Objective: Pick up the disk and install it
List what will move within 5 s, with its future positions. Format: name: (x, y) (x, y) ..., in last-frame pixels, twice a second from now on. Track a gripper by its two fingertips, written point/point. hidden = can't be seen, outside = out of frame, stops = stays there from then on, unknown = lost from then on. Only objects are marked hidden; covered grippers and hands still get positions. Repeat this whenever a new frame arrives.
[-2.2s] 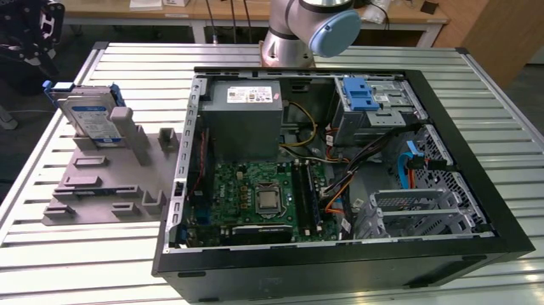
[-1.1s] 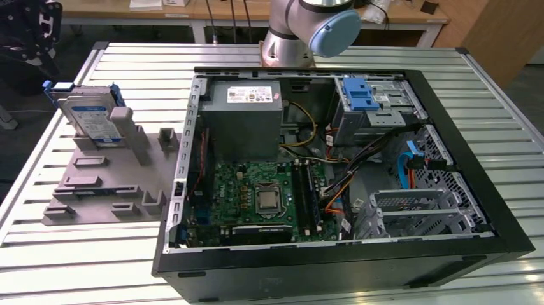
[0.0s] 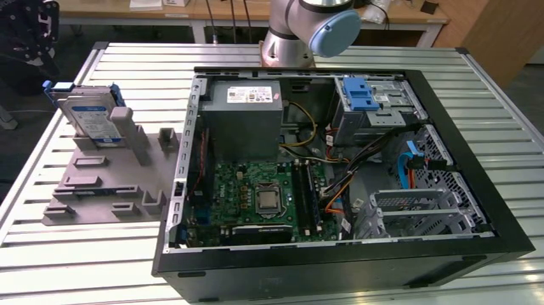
gripper: (55, 76)/(55, 76) (55, 76)/(55, 76) (55, 76)/(55, 76) (56, 76)/(55, 76) (55, 77)/(55, 78) (56, 78)/(56, 78) (56, 78)/(56, 78) (59, 75)/(53, 82) (61, 75)/(53, 85) (65, 76)/(53, 90) (69, 74)/(52, 95)

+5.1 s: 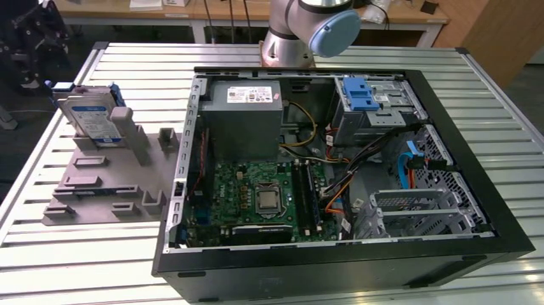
gripper: (69, 74)/(52, 96) (71, 75)/(53, 100) (73, 79)/(55, 104) (74, 81)/(57, 106) (74, 84)/(59, 107) (75, 84)/(59, 107) (74, 89)/(59, 111) (74, 92)/(59, 115) stops

